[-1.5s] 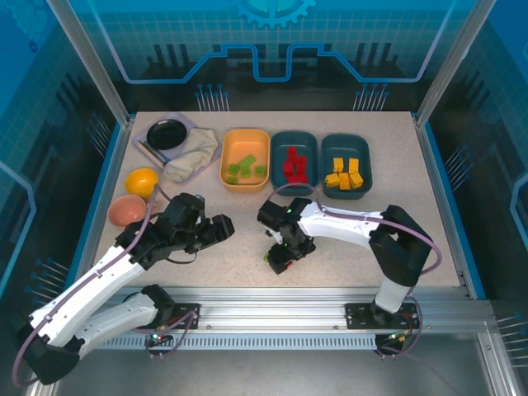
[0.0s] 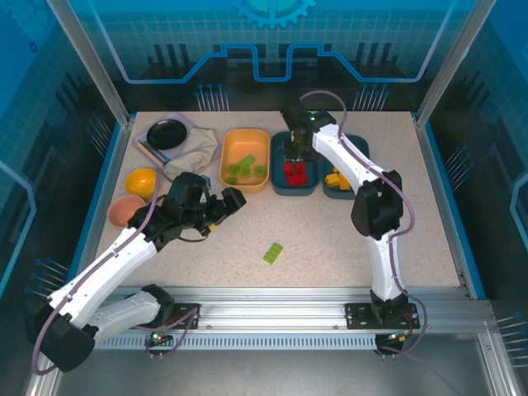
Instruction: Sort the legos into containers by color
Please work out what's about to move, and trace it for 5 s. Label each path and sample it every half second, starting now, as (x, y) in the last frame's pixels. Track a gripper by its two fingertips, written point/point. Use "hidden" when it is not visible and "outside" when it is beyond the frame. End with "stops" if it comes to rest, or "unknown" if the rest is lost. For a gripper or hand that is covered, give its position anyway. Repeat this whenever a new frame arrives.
red lego brick: (300, 164) (302, 159) (303, 154) stops
long green lego brick: (273, 253) (273, 253) (273, 253) (273, 253) (273, 253) (273, 253) (273, 253) (271, 244) (248, 167) (252, 148) (252, 148)
robot's left gripper: (222, 219)/(243, 202) (225, 215)/(246, 198) (226, 213)/(248, 196) (229, 213)/(252, 200) (255, 236)/(277, 239) (262, 251)/(279, 258) (266, 255)/(276, 260) (265, 244)/(274, 248) (246, 167)/(256, 167) (244, 160)/(251, 155) (254, 153)/(263, 140)
robot's right gripper: (292, 160)/(301, 160) (296, 151)/(304, 152) (295, 149)/(307, 151) (292, 139)/(307, 142) (306, 196)/(323, 198) (319, 248)/(335, 250) (320, 250)/(336, 252) (317, 248)/(332, 249) (279, 191)/(300, 196) (276, 160)/(297, 168) (277, 168)/(297, 177)

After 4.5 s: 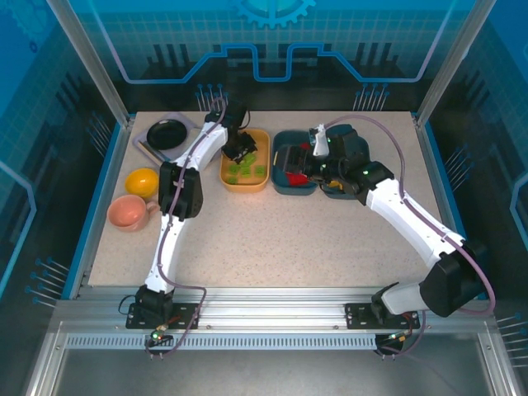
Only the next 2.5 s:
robot's left gripper: (244, 160)/(251, 155) (254, 153)/(263, 140) (237, 152)/(258, 133) (173, 213)/(203, 206) (166, 205)/(194, 201) (171, 187)/(198, 185)
robot's right gripper: (276, 160)/(297, 168) (277, 168)/(297, 177) (302, 165)/(330, 168) (345, 207)/(377, 206) (350, 207)/(380, 204) (347, 191)/(375, 190)

